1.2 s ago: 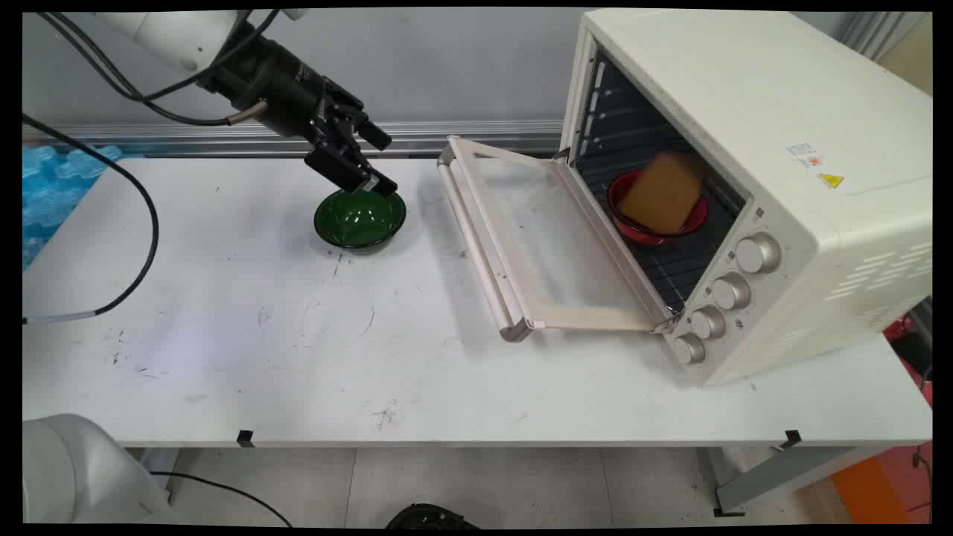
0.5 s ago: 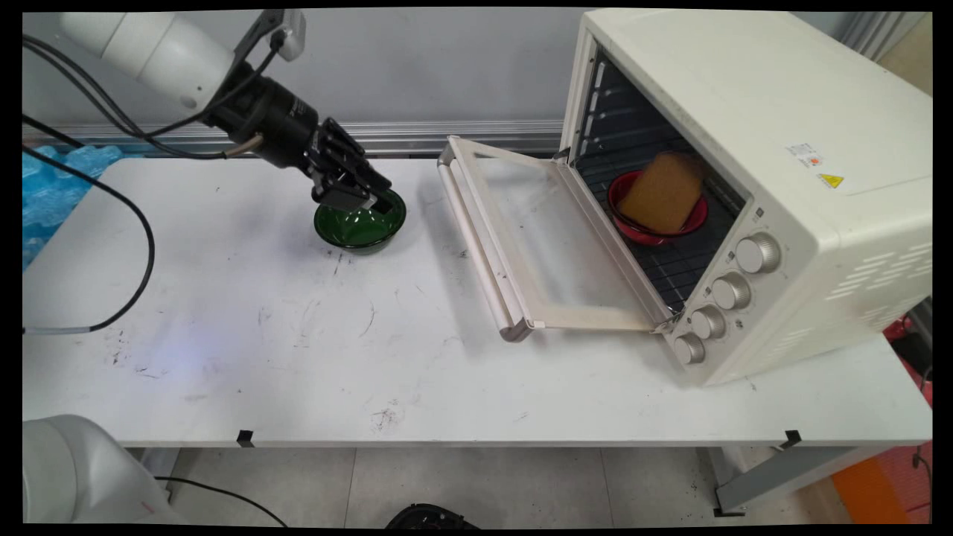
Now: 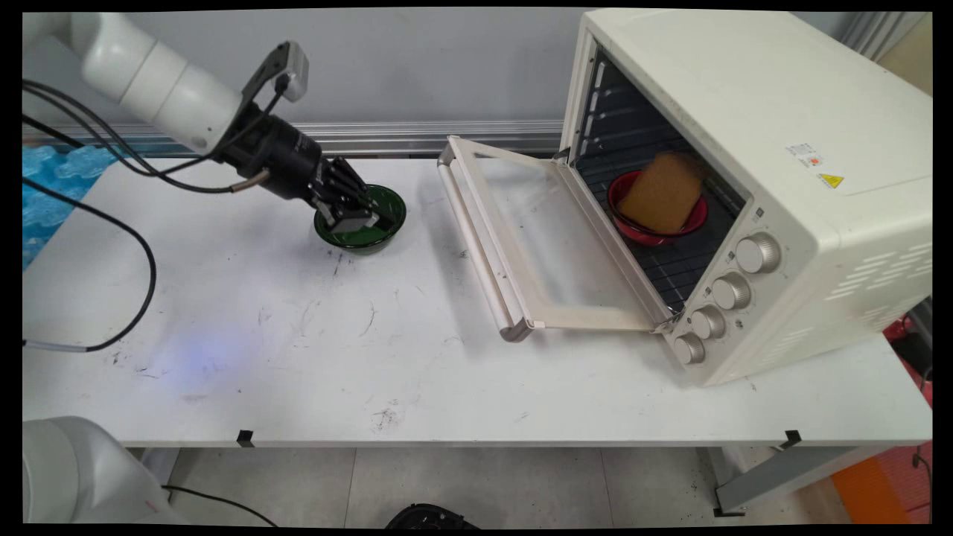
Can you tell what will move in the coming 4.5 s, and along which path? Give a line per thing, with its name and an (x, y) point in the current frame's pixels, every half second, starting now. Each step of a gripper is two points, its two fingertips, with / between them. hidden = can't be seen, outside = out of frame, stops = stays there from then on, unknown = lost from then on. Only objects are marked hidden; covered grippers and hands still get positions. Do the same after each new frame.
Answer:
glass oven door with handle: (545, 235) (545, 235) (545, 235) (545, 235) (545, 235) (545, 234) (548, 229) (556, 218) (568, 206) (581, 195)
black robot gripper: (372, 220)/(389, 225) (375, 254)/(394, 257) (399, 264)/(417, 267) (425, 260)/(441, 263) (446, 255)/(459, 259) (460, 249)/(470, 256) (468, 242)/(477, 250) (480, 227)/(490, 234) (502, 206)/(511, 214) (524, 186)/(535, 194)

